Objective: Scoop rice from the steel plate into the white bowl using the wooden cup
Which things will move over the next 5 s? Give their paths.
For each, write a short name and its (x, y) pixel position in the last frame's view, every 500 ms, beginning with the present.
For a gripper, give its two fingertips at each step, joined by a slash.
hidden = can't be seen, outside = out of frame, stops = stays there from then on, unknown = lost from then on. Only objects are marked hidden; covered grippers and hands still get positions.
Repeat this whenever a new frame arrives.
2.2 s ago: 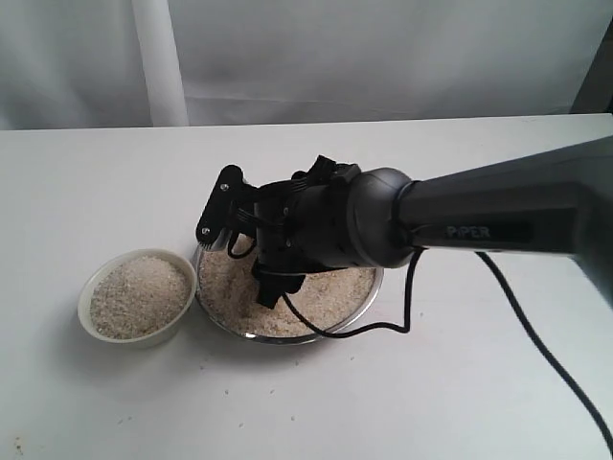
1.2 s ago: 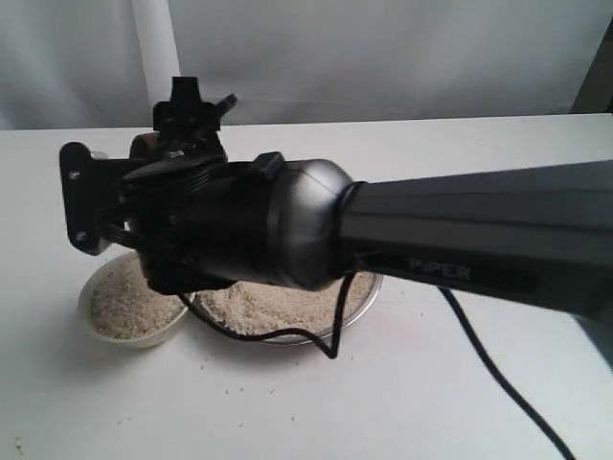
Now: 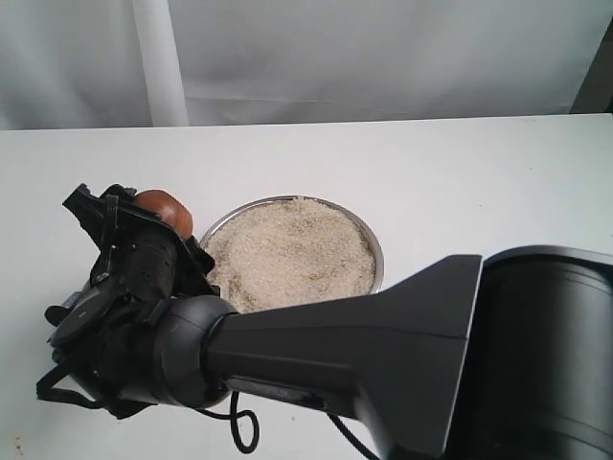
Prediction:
brown wooden cup: (158, 223) (150, 217) (138, 209) (142, 203) (166, 202) (180, 201) hidden hidden hidden (462, 190) (480, 189)
robot's right gripper: (183, 235)/(129, 193) (175, 226)/(115, 189) (167, 213)/(97, 184) (172, 208)/(102, 180) (171, 214)/(121, 163) (159, 244)/(190, 180) (192, 212)/(238, 161) (288, 205)/(341, 161) (360, 210)/(422, 173) (405, 208)/(474, 181) (438, 206)/(506, 186)

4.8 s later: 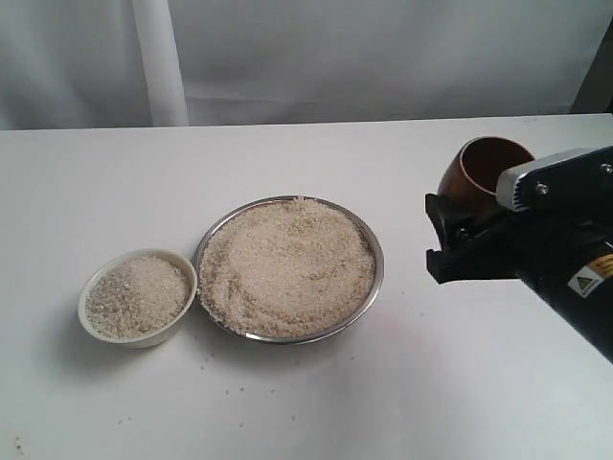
brown wooden cup: (485, 183) (474, 212) (466, 263) (466, 269) (466, 269) (468, 273) stops
robot's right gripper: (431, 202)/(503, 179) (427, 231)/(488, 210) (430, 280)/(486, 259) (430, 287)/(486, 265) (430, 287)/(486, 265) (427, 287)/(489, 264) (429, 220)/(499, 202) (487, 155)/(515, 146) (607, 123)/(607, 123) outside outside

